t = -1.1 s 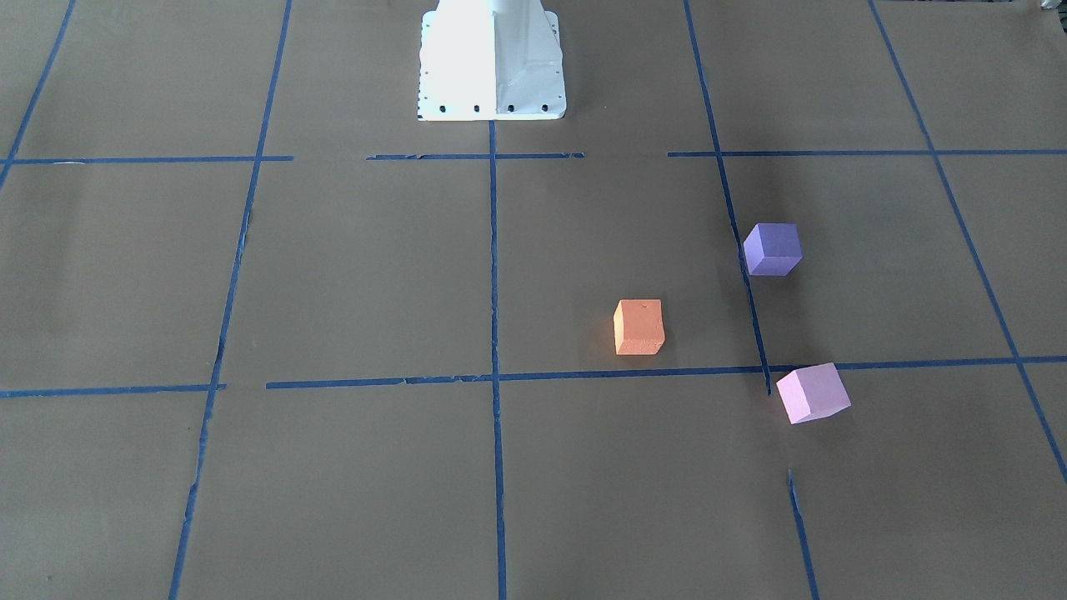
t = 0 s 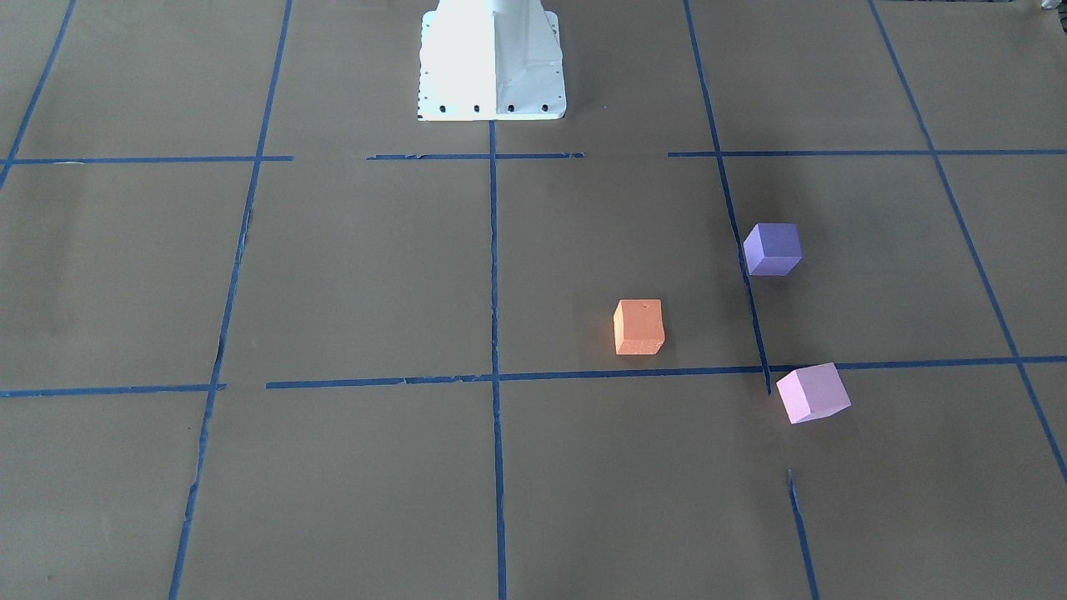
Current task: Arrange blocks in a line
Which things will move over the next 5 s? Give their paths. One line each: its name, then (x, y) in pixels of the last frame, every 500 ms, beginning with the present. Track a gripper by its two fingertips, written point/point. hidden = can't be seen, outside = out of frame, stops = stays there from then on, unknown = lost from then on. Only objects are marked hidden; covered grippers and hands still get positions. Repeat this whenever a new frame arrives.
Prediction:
orange block: (638, 327) (638, 327) (638, 327) (638, 327) (638, 327) (638, 327) (636, 327) (634, 327) (650, 326) (715, 323) (780, 321)
black robot gripper: outside outside outside outside outside (770, 327)/(830, 338) (717, 327)/(772, 336) (655, 327)/(705, 332) (629, 326)/(676, 329) (694, 322)/(742, 326) (758, 318)/(808, 323)

